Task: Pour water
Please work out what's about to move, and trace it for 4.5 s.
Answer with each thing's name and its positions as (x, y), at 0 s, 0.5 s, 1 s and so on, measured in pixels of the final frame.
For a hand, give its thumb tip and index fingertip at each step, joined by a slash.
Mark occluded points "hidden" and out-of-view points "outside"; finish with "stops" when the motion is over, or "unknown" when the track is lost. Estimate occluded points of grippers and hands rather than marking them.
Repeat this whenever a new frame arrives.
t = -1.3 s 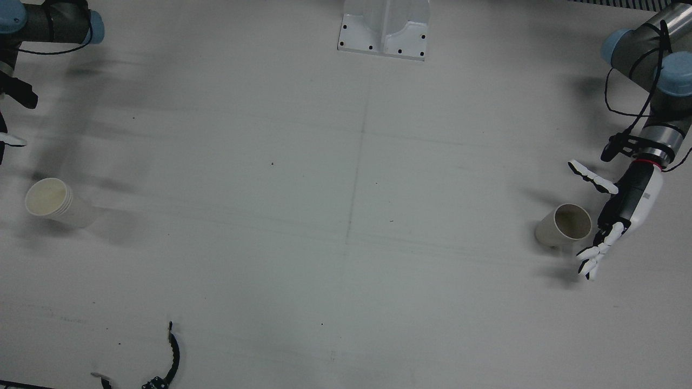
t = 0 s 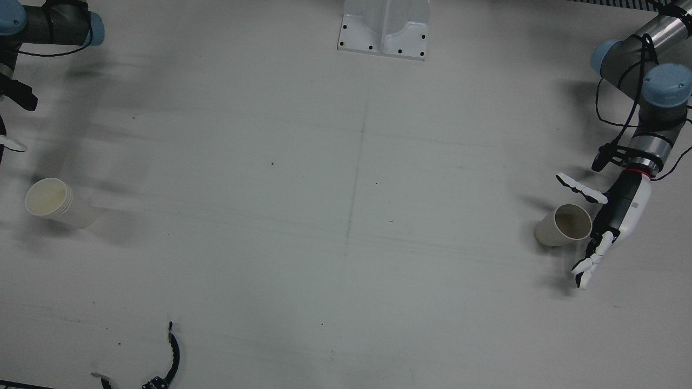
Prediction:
white paper cup with dark interior: (563, 226) (563, 226) (563, 226) (560, 224) (557, 223) (562, 223) (568, 225) (572, 226) (576, 227) (580, 228)
left robot hand: (26, 148)/(0, 201) (26, 148)/(0, 200) (27, 147)/(0, 200) (25, 146)/(0, 198) (22, 145)/(0, 197) (33, 152)/(4, 202) (46, 160)/(10, 209) (66, 173)/(31, 220) (88, 187)/(57, 231) (105, 197)/(76, 240)
right robot hand: (558, 174)/(573, 272) (556, 177)/(570, 271) (554, 180)/(567, 270) (546, 180)/(554, 254) (537, 179)/(541, 237) (539, 191)/(544, 236) (543, 206)/(548, 237) (547, 210)/(553, 239) (552, 211)/(558, 240) (555, 212)/(561, 241)

